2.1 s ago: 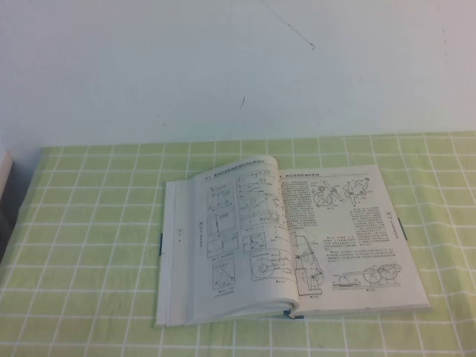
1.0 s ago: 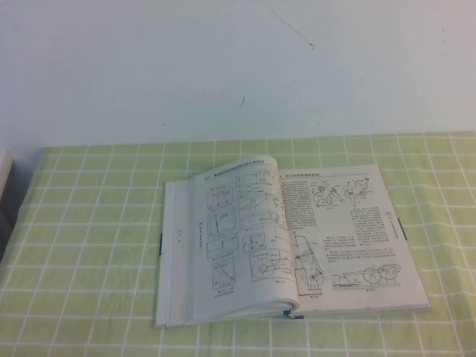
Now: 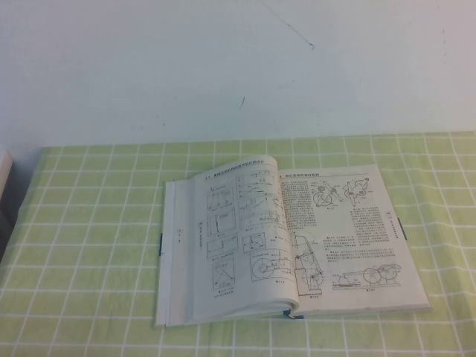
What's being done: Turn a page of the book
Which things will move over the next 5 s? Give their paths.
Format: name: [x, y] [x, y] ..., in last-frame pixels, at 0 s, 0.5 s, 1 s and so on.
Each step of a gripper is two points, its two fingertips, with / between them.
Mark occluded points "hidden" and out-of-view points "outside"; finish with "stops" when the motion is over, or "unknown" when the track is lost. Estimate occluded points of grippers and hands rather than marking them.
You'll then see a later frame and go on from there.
robot's left gripper: outside outside outside outside outside [5, 203]/[6, 203] [122, 137]/[122, 137] [269, 145]/[269, 145] [291, 201]/[291, 201] [270, 208]/[270, 208] [271, 207]/[271, 207]
robot's right gripper: outside outside outside outside outside outside outside [422, 167]/[422, 167] [415, 189]/[422, 183] [405, 216]/[432, 211] [383, 236]/[407, 233]

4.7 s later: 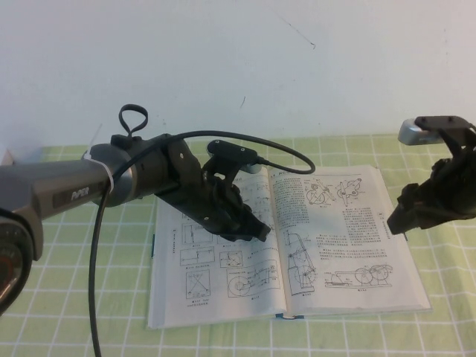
printed book page: [342, 240] [342, 240] [341, 240] [338, 238] [335, 236] [332, 234] [329, 233] [325, 233] [321, 233] stops
robot's left gripper: [270, 208]/[270, 208] [272, 207]/[272, 207] [272, 207]/[272, 207] [272, 207]/[272, 207] [272, 207]/[272, 207] [272, 207]/[272, 207] [272, 207]/[272, 207] [272, 207]/[272, 207] [272, 207]/[272, 207] [274, 174]/[274, 174] [365, 181]/[365, 181]
robot's right gripper: [394, 225]/[419, 221] [378, 239]/[401, 237] [375, 241]/[397, 238] [374, 241]/[397, 240] [364, 235]/[387, 238] [358, 232]/[379, 235] [348, 226]/[365, 230] [347, 224]/[360, 227] [337, 218]/[348, 221] [333, 213]/[343, 216] [333, 212]/[344, 215]

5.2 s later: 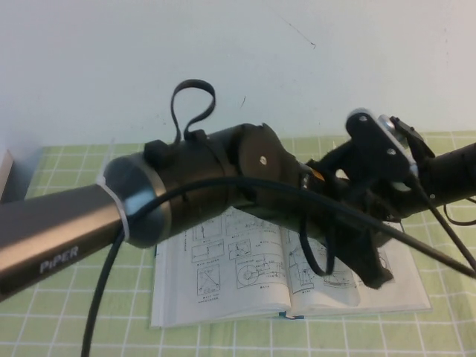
printed book page: [318, 233] [318, 233] [318, 233] [318, 233] [320, 232] [321, 231] [321, 231] [321, 231] [312, 227] [272, 215] [243, 223]
robot's left gripper: [420, 203]/[420, 203] [462, 251]/[462, 251] [444, 261]/[444, 261] [432, 262]/[432, 262] [417, 265]/[417, 265] [413, 262]/[413, 262] [411, 260]/[411, 260] [411, 261]/[411, 261] [399, 248]/[400, 248] [352, 235]/[352, 235] [291, 213]/[291, 213]
robot's right gripper: [333, 212]/[344, 215] [334, 213]/[344, 214] [334, 213]/[343, 214] [334, 214]/[343, 214] [333, 212]/[343, 212] [373, 198]/[384, 196] [387, 199]/[393, 198] [367, 200]/[367, 200] [365, 205]/[365, 205] stops

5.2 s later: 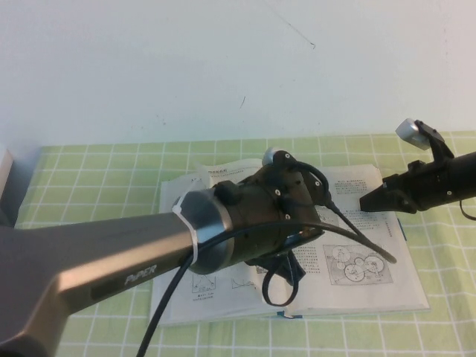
robot's left gripper: [283, 219]/[283, 219] [254, 251]/[254, 251] [226, 200]/[226, 200] [156, 171]/[156, 171] [102, 255]/[102, 255] [99, 274]/[99, 274] [99, 278]/[99, 278] stops
robot's right gripper: [364, 207]/[364, 207] [363, 208]/[363, 208] [377, 148]/[377, 148] [432, 96]/[432, 96] outside outside outside outside outside outside outside

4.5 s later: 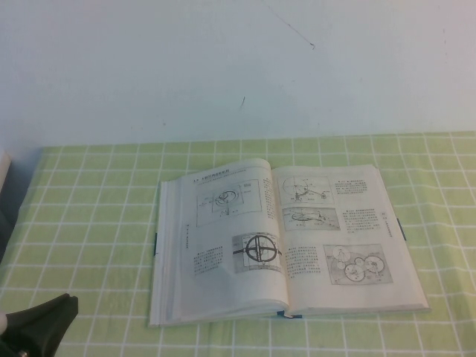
robot's left gripper: [99, 279]/[99, 279] [99, 279]/[99, 279] [99, 279]/[99, 279] [98, 279]/[98, 279] [90, 309]/[90, 309] outside outside outside outside stops

